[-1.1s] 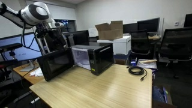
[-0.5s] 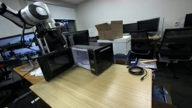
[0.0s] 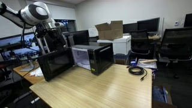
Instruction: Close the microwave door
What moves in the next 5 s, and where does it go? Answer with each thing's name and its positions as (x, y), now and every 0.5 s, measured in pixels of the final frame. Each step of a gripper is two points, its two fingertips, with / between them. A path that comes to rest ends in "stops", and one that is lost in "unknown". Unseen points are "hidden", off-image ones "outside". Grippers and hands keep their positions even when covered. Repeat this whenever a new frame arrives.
black microwave door: (58, 63) (58, 63) (58, 63) (58, 63) (58, 63) (58, 64) (60, 64) (65, 64) (71, 63) (76, 61) (79, 59)
robot gripper: (56, 53)/(63, 49) (50, 55)/(56, 52) (44, 57)/(49, 54) (40, 59)/(45, 55) (36, 61)/(41, 57) (40, 60)/(45, 57) (47, 59)/(52, 55) (55, 58)/(59, 53) (64, 56)/(67, 51) (74, 55)/(76, 49) (81, 54)/(82, 48)

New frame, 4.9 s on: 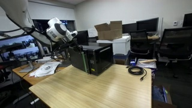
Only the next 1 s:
robot gripper: (81, 54)/(82, 48) (80, 55)/(80, 49) (73, 56)/(75, 50)

